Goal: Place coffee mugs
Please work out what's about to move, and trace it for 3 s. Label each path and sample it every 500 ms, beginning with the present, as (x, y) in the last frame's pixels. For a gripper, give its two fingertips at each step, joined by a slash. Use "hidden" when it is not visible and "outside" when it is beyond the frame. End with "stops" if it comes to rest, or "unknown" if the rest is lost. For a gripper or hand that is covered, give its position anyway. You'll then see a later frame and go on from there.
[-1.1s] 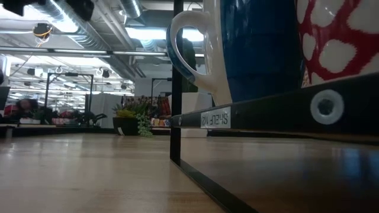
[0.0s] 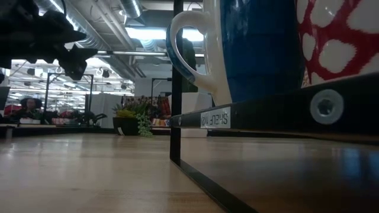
robot's left gripper: (94, 50)/(84, 38) (99, 54)/(92, 42) stops

